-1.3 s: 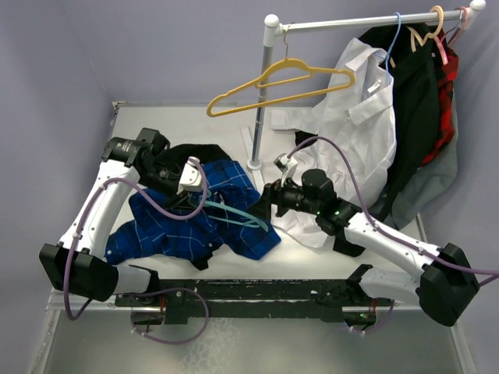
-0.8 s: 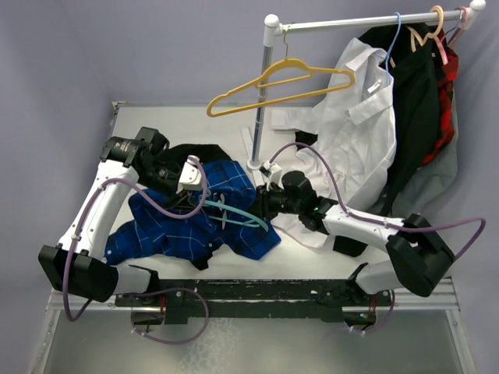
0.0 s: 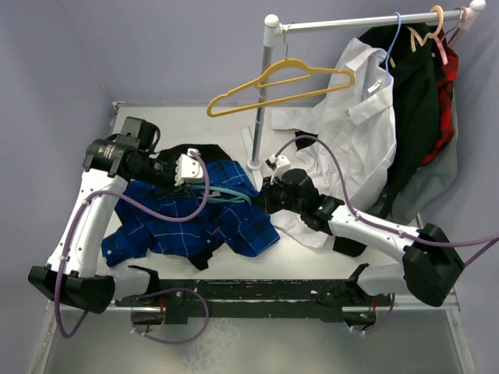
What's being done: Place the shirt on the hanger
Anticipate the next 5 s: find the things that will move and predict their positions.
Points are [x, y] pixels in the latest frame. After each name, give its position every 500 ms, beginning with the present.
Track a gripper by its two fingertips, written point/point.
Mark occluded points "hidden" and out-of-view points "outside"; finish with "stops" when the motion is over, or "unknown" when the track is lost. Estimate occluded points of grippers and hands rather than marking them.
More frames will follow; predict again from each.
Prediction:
blue plaid shirt: [191, 213] [191, 212] [189, 209] [191, 210] [193, 214] [193, 216] [193, 216] [193, 216] [193, 216] [198, 217] [204, 218]
teal hanger: [195, 192] [191, 187] [189, 175] [191, 180] [195, 195] [198, 202] [196, 203] [196, 202] [197, 202] [205, 206] [215, 206]
robot's left gripper: [191, 187]/[191, 193] [185, 180]/[185, 186] [179, 172]/[181, 177] [193, 181]/[195, 186] [198, 195]/[198, 201] [198, 200]/[196, 205] [199, 202]/[198, 207] [200, 202]/[199, 207] [201, 202]/[200, 207] [201, 173]/[200, 206] [164, 168]/[171, 197]
robot's right gripper: [254, 200]/[254, 200] [259, 193]/[259, 193] [255, 191]/[255, 191] [222, 194]/[222, 194] [248, 204]/[262, 181] [257, 225]/[265, 201] [244, 216]/[245, 210] [223, 213]/[224, 208] [216, 214]/[216, 212] [234, 226]/[234, 225] [250, 221]/[250, 221]

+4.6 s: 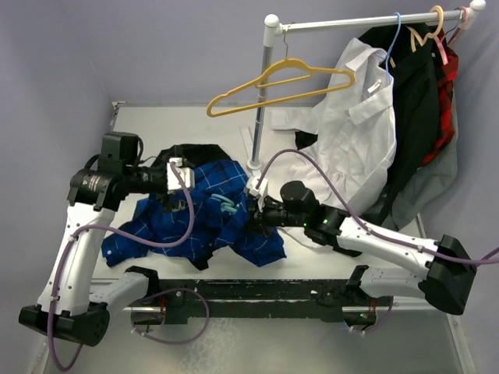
blue plaid shirt: [200, 218] [206, 218] [211, 218] [212, 218] [213, 218] [214, 216] [220, 212] [284, 199] [312, 171] [320, 138] [326, 130]
teal hanger: [209, 206] [217, 206] [224, 206] [226, 206] [227, 204] [233, 202] [253, 193] [325, 169] [347, 117] [356, 72] [364, 60]
yellow hanger: [282, 84] [282, 84] [282, 84] [282, 84] [282, 84] [282, 84] [282, 84] [282, 84] [280, 85] [282, 84] [286, 94]
white shirt: [347, 148] [347, 148] [347, 148] [347, 148] [347, 148] [347, 148] [347, 148] [347, 148] [350, 150] [355, 153] [359, 154]
robot's left gripper: [194, 166]/[197, 200] [162, 171]/[168, 198] [173, 186]/[177, 212] [173, 197]/[184, 220] [168, 214]/[176, 228] [151, 203]/[151, 203] [144, 184]/[161, 204] [161, 137]/[176, 160] [174, 138]/[184, 160] [175, 164]/[185, 188] [175, 170]/[186, 194]
robot's right gripper: [239, 225]/[239, 224] [252, 224]/[252, 223] [254, 225]/[254, 224] [255, 224]/[256, 223] [256, 224]/[256, 223] [263, 221]/[264, 220] [278, 214]/[279, 213] [325, 188]/[326, 188] [352, 134]/[354, 134] [354, 74]/[355, 74] [363, 72]/[365, 72]

